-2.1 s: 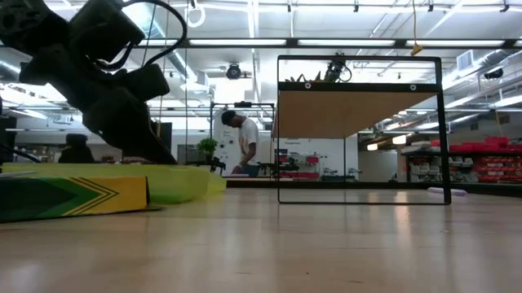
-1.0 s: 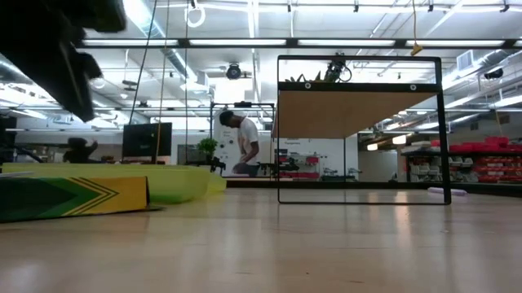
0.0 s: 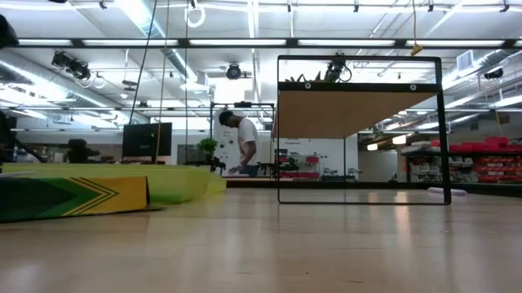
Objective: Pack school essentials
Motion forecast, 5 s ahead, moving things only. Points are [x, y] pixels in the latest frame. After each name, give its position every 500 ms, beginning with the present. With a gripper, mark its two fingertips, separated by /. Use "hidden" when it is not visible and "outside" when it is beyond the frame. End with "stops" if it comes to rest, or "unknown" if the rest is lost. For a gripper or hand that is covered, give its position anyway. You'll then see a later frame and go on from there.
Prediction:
yellow and green crayon box: [65, 197] [65, 197] [65, 197] [65, 197] [65, 197] [65, 197] [65, 197] [67, 197] [68, 196] [72, 186] [78, 171]
robot's left gripper: outside [64, 117]/[32, 124] [104, 102]/[80, 113] [126, 49]/[124, 43] [74, 38]/[70, 12] [32, 111]/[40, 85] [52, 119]/[45, 95] [61, 139]/[73, 129] [54, 166]/[69, 168] [64, 187]/[82, 190] [74, 192]/[92, 195]
robot's right gripper: outside outside outside outside/[322, 3] outside outside outside stops

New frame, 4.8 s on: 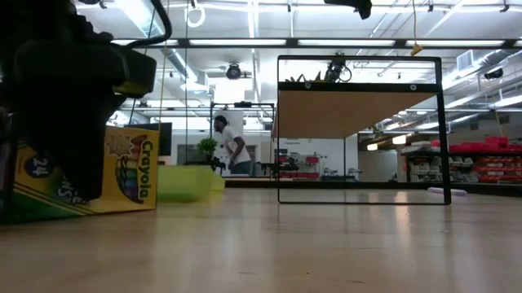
yellow and green crayon box: [78, 171] [78, 171] [77, 169] [93, 133] [124, 93] [151, 121] [150, 137] [147, 148] [145, 162] [146, 171] [147, 179]
robot's left gripper: [73, 191]/[93, 195] [72, 194]/[88, 194] [72, 194]/[80, 193] [81, 144]/[82, 140] [121, 109]/[121, 105] [144, 136]/[141, 133] [141, 158]/[138, 152] [143, 161]/[135, 150] [149, 161]/[140, 146] [138, 157]/[126, 143] [128, 149]/[116, 137]

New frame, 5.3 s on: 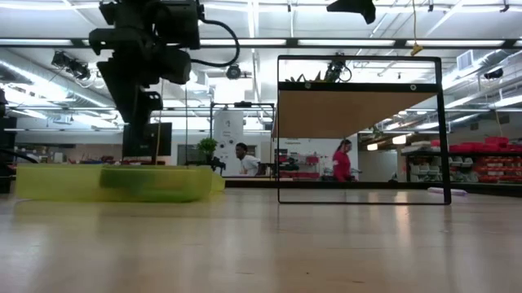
pale sticky note pad: hidden hidden hidden hidden hidden hidden hidden hidden hidden [11, 135] [73, 120]
robot's left gripper: [137, 136]/[126, 122] [132, 127]/[122, 111] [127, 126]/[117, 112] [116, 117]/[105, 103] [111, 104]/[95, 83] [39, 59]/outside [8, 105]/outside outside outside outside [71, 112]/[70, 112]

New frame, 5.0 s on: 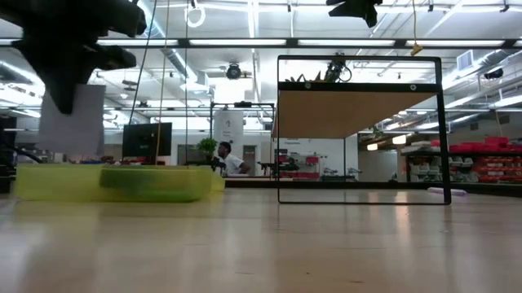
yellow and green crayon box: [147, 179] [147, 179] [147, 179] [147, 179] [147, 179] [147, 179] [154, 180] [156, 181] [155, 181] [155, 181] [161, 181]
pale sticky note pad: [73, 120] [77, 121] [115, 111] [101, 124] [87, 135] [73, 145] [99, 151] [83, 147] [71, 148] [75, 150] [87, 137]
robot's left gripper: [71, 112]/[70, 112] [75, 115]/[74, 114] [111, 105]/[111, 104] [102, 117]/[102, 116] [78, 127]/[78, 127] [72, 130]/[72, 130] [109, 147]/[109, 147] [81, 143]/[81, 143] [66, 139]/[66, 138] [81, 141]/[81, 140] [93, 128]/[93, 128]

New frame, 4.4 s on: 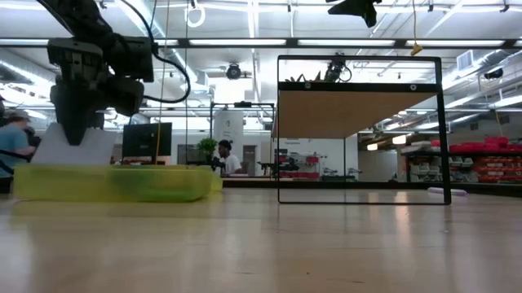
pale sticky note pad: [73, 152] [85, 140] [94, 133] [94, 150] [101, 160] [104, 176] [102, 186] stops
robot's left gripper: [75, 145]/[75, 143] [91, 131]/[91, 131] [93, 125]/[93, 125] [91, 141]/[91, 141] [98, 152]/[97, 152] [106, 155]/[103, 159] [98, 150]/[86, 155] [123, 101]/[114, 95] [155, 76]/[156, 71] [166, 58]/[167, 56] [166, 57]/[166, 56]
robot's right gripper: outside/[327, 11] outside/[327, 11] outside/[327, 11] outside/[327, 10] outside/[327, 10] outside/[327, 9] outside/[326, 7] [334, 13]/[336, 24] [355, 46]/[360, 53] [378, 65]/[385, 70] [381, 75]/[389, 79]

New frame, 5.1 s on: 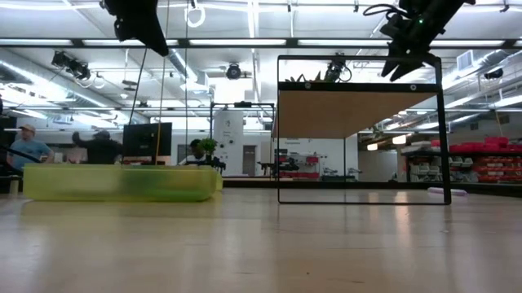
light purple highlighter: [447, 191] [447, 191] [447, 191] [447, 191] [447, 191] [447, 191] [447, 191] [445, 191] [445, 191] [442, 180] [412, 139]
robot's left gripper: [165, 55]/[165, 54] [155, 38]/[155, 38] [153, 32]/[153, 31] [150, 34]/[150, 33] [150, 34]/[150, 33] [150, 34]/[150, 33] [150, 34]/[150, 33] [150, 33]/[150, 33] [150, 33]/[150, 33] [150, 33]/[150, 33] [168, 17]/[168, 15]
robot's right gripper: [381, 76]/[389, 80] [381, 97]/[389, 102] [386, 119]/[394, 122] [392, 139]/[399, 142] [402, 161]/[409, 164] [423, 173]/[431, 174] [449, 187]/[459, 187] [454, 196]/[464, 196] [454, 197]/[458, 197] [446, 186]/[450, 186] [413, 142]/[417, 143]

